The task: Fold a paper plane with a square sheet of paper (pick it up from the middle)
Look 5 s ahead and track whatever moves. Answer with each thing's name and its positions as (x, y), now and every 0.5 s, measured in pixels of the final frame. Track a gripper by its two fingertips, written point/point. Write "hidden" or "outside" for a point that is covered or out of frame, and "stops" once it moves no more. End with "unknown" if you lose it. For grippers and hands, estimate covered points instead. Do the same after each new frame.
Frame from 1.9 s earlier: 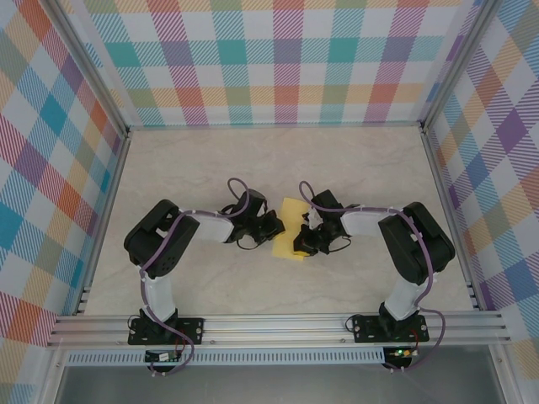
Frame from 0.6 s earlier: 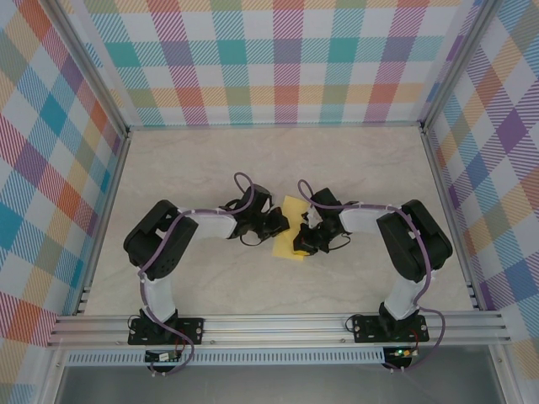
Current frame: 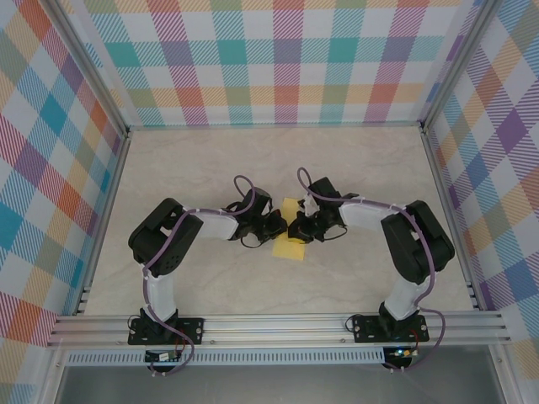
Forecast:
yellow paper sheet: (291, 229) (291, 229) (291, 229) (291, 230) (291, 231) (291, 230) (291, 229) (291, 228) (313, 228) (328, 229) (315, 231)
robot's left gripper: (287, 230)/(287, 230) (287, 230)/(287, 230) (287, 230)/(287, 230) (285, 231)/(285, 231) (285, 231)/(285, 231) (285, 231)/(285, 231) (283, 231)/(283, 231) (269, 221)/(272, 219) (236, 222)/(241, 219) (212, 228)/(217, 223) (204, 234)/(210, 228)
robot's right gripper: (288, 239)/(289, 240) (292, 250)/(293, 250) (300, 261)/(302, 262) (309, 235)/(317, 240) (301, 234)/(308, 240) (296, 234)/(303, 239) (297, 235)/(301, 239) (297, 232)/(298, 232) (312, 210)/(313, 210) (321, 224)/(322, 224) (271, 240)/(282, 238)

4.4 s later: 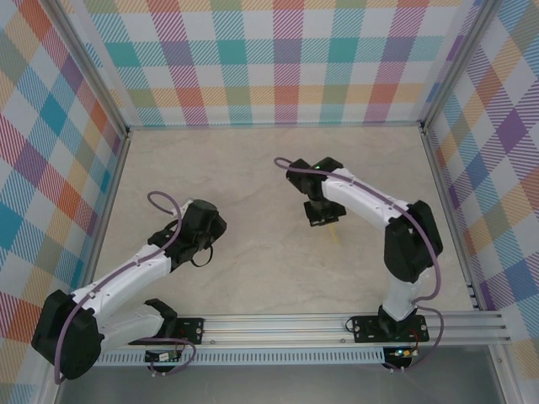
yellow paper sheet: (331, 228) (318, 231) (305, 233) (292, 236) stops
robot's left gripper: (214, 227)/(219, 222) (204, 234)/(210, 228) (240, 223)/(243, 220) (283, 216)/(285, 215) (281, 224)/(282, 223) (279, 223)/(281, 222) (269, 211)/(272, 209) (263, 203)/(267, 200) (279, 226)/(280, 225) stops
robot's right gripper: (328, 221)/(329, 221) (277, 239)/(286, 236) (284, 230)/(286, 231) (279, 244)/(280, 244) (278, 254)/(279, 254) (279, 255)/(279, 255) (279, 255)/(279, 255) (279, 256)/(279, 256) (275, 246)/(277, 247) (274, 253)/(276, 254) (285, 268)/(288, 270)

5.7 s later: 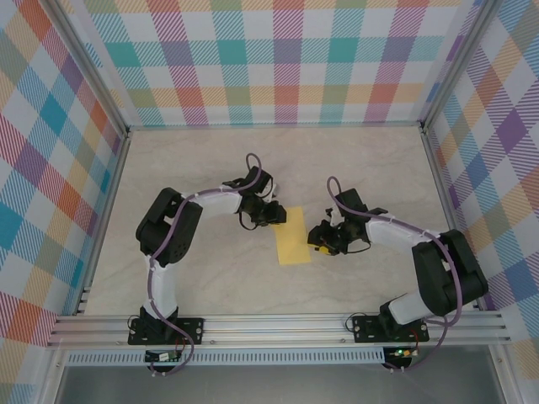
robot's left gripper: (279, 222)/(284, 221) (276, 213)/(283, 212) (276, 221)/(282, 220) (276, 222)/(282, 220) (276, 222)/(282, 220) (276, 222)/(282, 221) (276, 222)/(282, 221) (275, 222)/(282, 220) (266, 223)/(279, 223) (284, 255)/(299, 266) (290, 255)/(300, 266)
robot's right gripper: (308, 244)/(315, 248) (303, 242)/(311, 247) (302, 237)/(310, 242) (300, 235)/(309, 240) (298, 234)/(307, 238) (300, 229)/(309, 233) (296, 233)/(303, 237) (299, 236)/(302, 238) stops

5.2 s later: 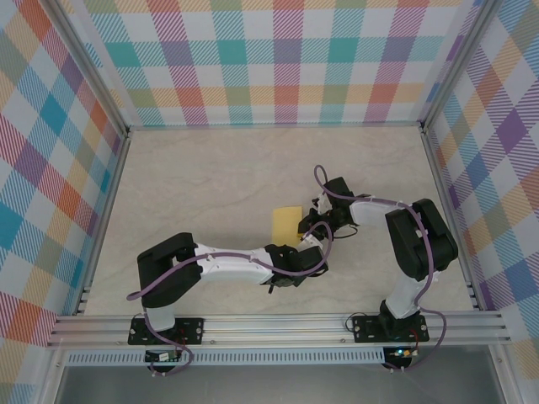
robot's left gripper: (292, 257)/(297, 261) (294, 258)/(294, 258) (283, 254)/(283, 254) (280, 249)/(280, 249) (282, 249)/(282, 249) (287, 248)/(287, 248) (281, 244)/(281, 244) (278, 242)/(278, 242) stops
robot's right gripper: (297, 235)/(299, 236) (297, 234)/(301, 236) (305, 221)/(309, 224) (291, 217)/(293, 219) (293, 222)/(295, 223) stops

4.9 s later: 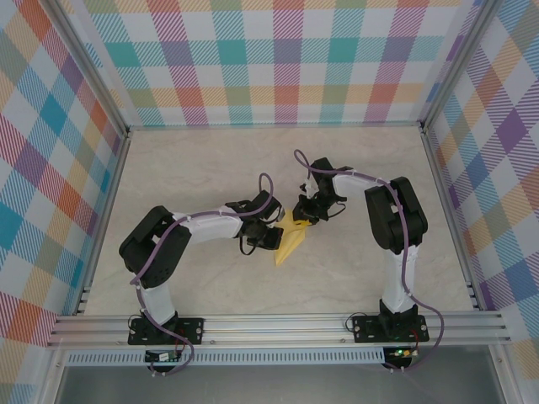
robot's right gripper: (294, 223)/(297, 224) (294, 223)/(297, 224) (294, 223)/(297, 224) (294, 223)/(297, 224) (300, 209)/(306, 211) (303, 242)/(304, 243) (281, 257)/(281, 257) (281, 260)/(282, 260) stops

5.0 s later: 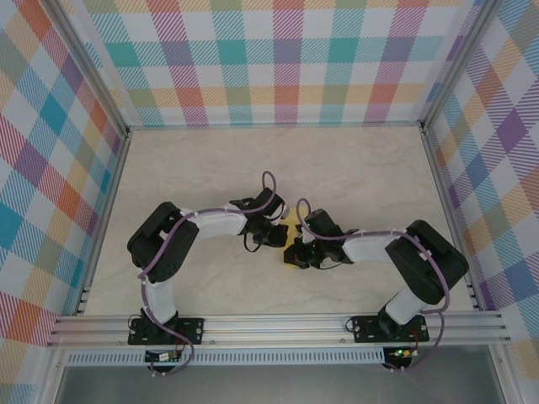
robot's right gripper: (283, 262)/(284, 262) (289, 249)/(290, 250) (289, 254)/(290, 254) (293, 239)/(294, 240) (293, 243)/(294, 243) (295, 228)/(296, 229) (300, 235)/(301, 236) (303, 227)/(305, 228) (305, 231)/(306, 232) (302, 225)/(304, 226) (303, 234)/(303, 235)

